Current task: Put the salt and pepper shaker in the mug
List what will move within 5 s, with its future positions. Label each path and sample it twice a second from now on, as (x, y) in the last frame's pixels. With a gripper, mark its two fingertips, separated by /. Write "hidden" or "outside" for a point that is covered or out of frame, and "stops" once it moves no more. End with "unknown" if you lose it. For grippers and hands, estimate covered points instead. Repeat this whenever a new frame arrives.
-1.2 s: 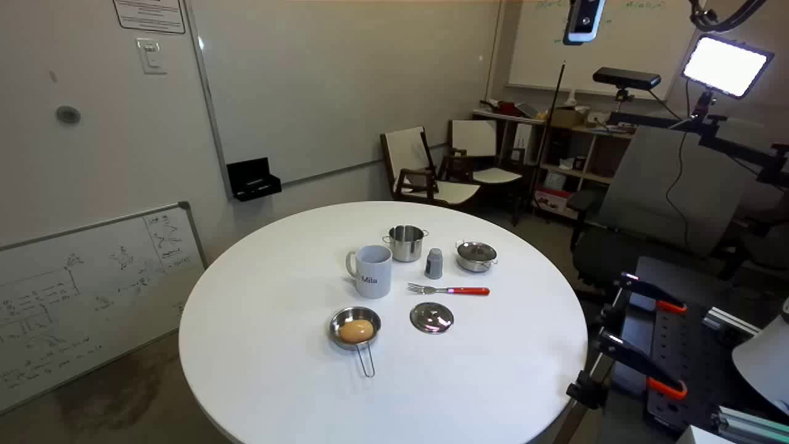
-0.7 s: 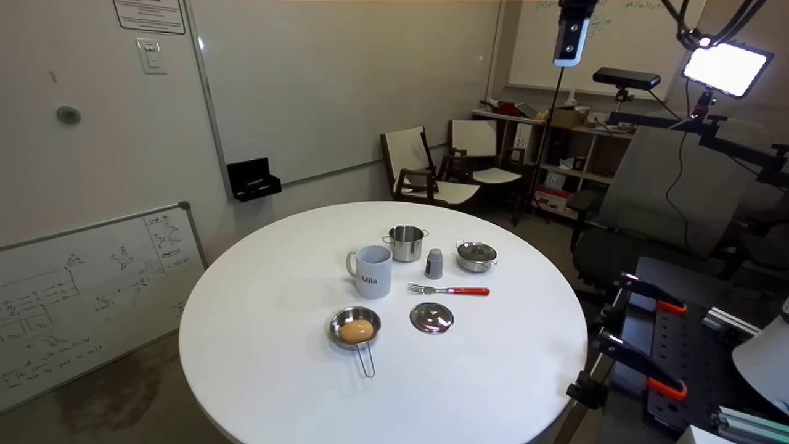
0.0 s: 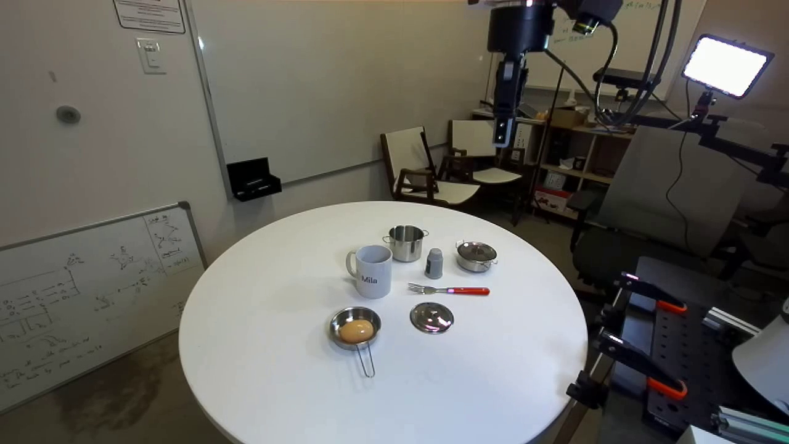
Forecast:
gripper: (504, 132)/(498, 146) (500, 140)/(492, 154) (485, 165)/(471, 179) (462, 193)/(447, 208) (449, 208)/(432, 222) (448, 209)/(431, 223) (453, 226)/(435, 240) (449, 237)/(430, 250) (441, 248)/(424, 260) (434, 255)/(425, 260) (428, 249)/(419, 255)

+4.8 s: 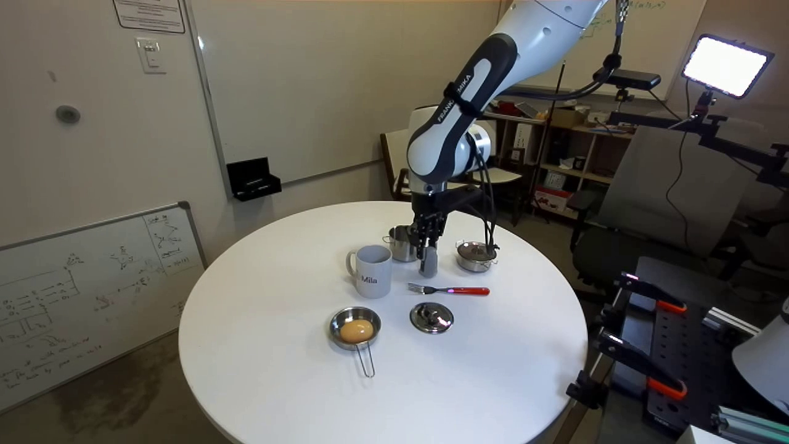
grey salt and pepper shaker: (429, 261) (416, 245) (401, 220) (382, 218) (377, 239) (376, 247) hidden hidden hidden hidden hidden
gripper: (432, 252)/(422, 258) (420, 238)/(411, 244) (405, 210)/(397, 216) (384, 207)/(378, 213) (379, 232)/(373, 236) (378, 239)/(372, 244) (378, 243)/(372, 248) (378, 252)/(372, 258) (378, 248)/(369, 255) (376, 240)/(369, 246) (375, 215)/(360, 227)

